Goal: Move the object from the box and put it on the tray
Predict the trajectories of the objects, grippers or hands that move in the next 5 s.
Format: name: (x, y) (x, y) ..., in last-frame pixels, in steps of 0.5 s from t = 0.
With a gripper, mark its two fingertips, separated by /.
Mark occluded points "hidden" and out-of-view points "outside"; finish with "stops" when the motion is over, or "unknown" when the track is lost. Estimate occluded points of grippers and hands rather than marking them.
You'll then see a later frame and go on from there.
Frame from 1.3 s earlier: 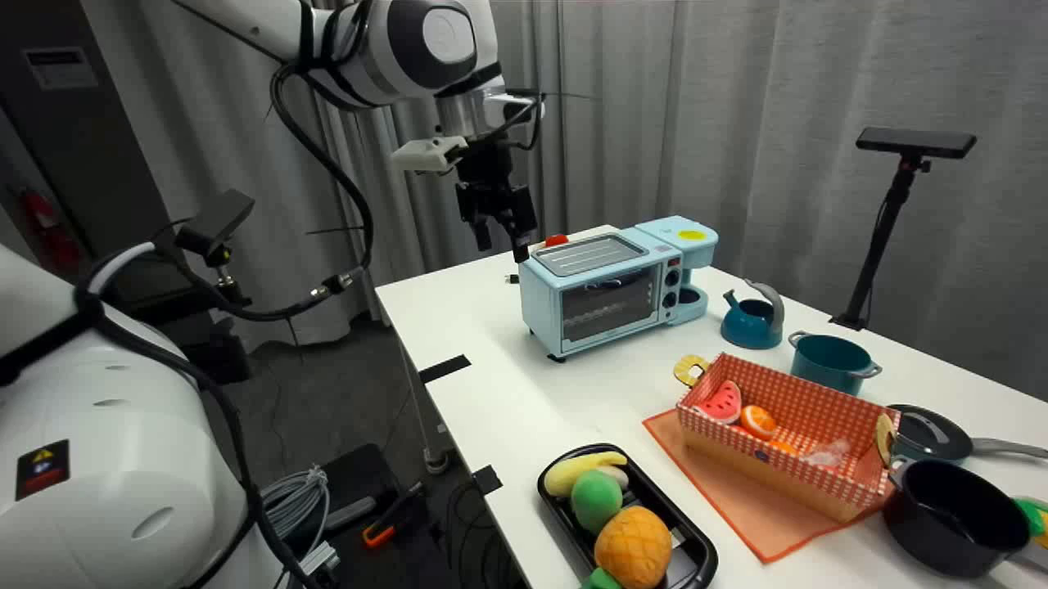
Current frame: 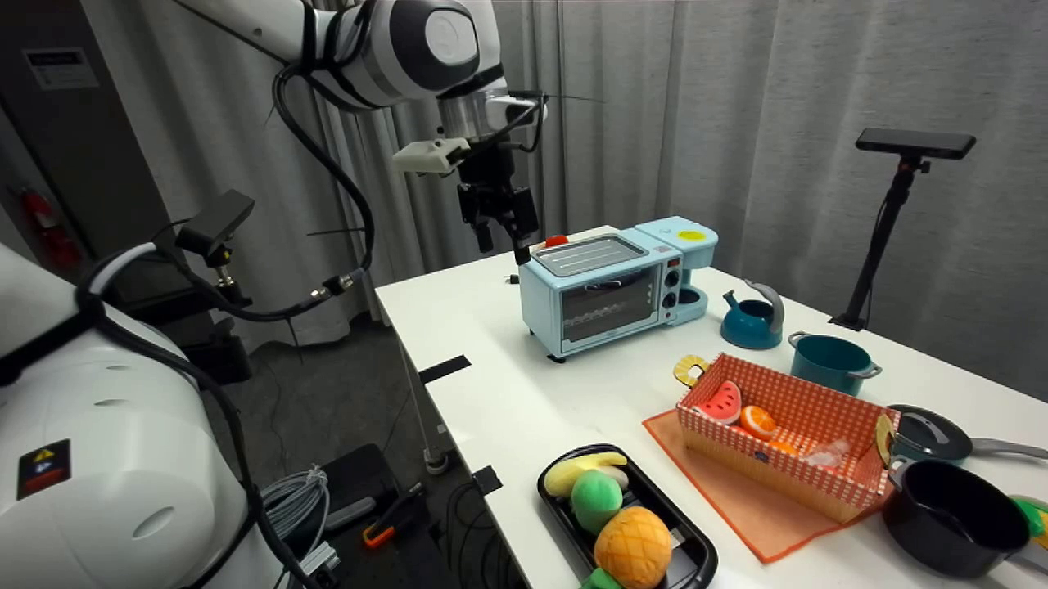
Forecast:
toy watermelon slice: (717, 404) (717, 404) (717, 404) (717, 404) (717, 404) (717, 404) (716, 404) (710, 402) (707, 402) (696, 405) (701, 388)
red checkered box: (784, 435) (784, 435) (784, 435) (784, 435) (784, 435) (784, 435) (784, 435) (777, 433) (771, 431) (765, 429) (762, 430)
gripper: (523, 262)/(490, 251) (565, 270)/(525, 260) (654, 289)/(602, 279) (725, 310)/(668, 299) (767, 345)/(711, 328) (774, 382)/(722, 358) (763, 406)/(715, 378) (753, 425)/(707, 394) (737, 431)/(699, 403) (709, 412)/(697, 402) (707, 398)/(702, 394)

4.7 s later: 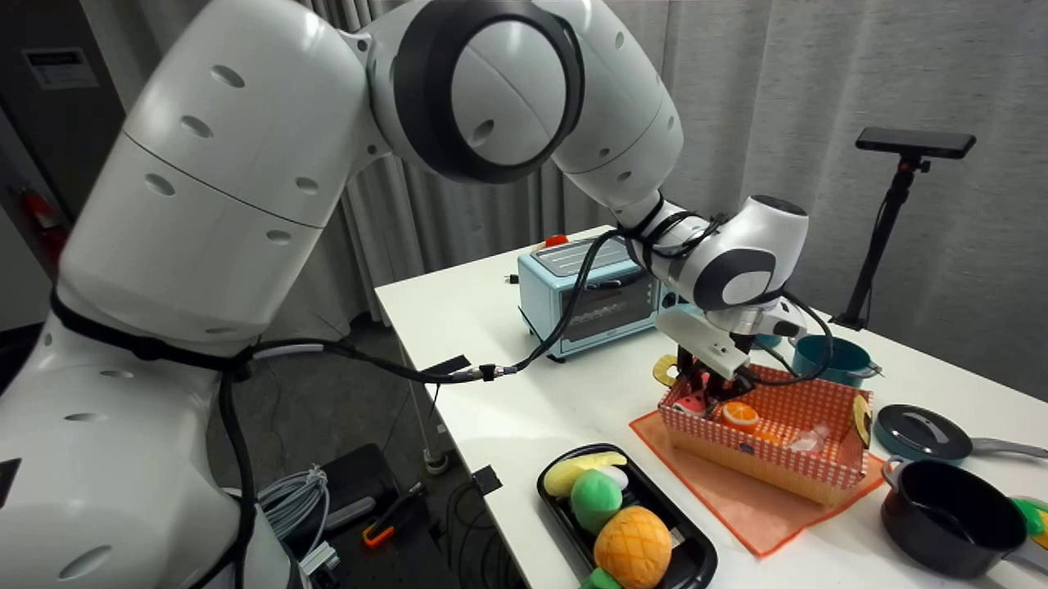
toy watermelon slice: (691, 406) (706, 380) (722, 334) (701, 343) (663, 403) (631, 456) (626, 476) (630, 477) stops
gripper: (703, 407)/(697, 402) (719, 384)/(713, 379) (738, 330)/(731, 326) (719, 336)/(712, 331) (681, 403)/(674, 397) (648, 457)/(642, 450) (641, 474)/(635, 468) (649, 478)/(620, 448) (670, 453)/(623, 411) (691, 405)/(639, 367) (704, 369)/(648, 334)

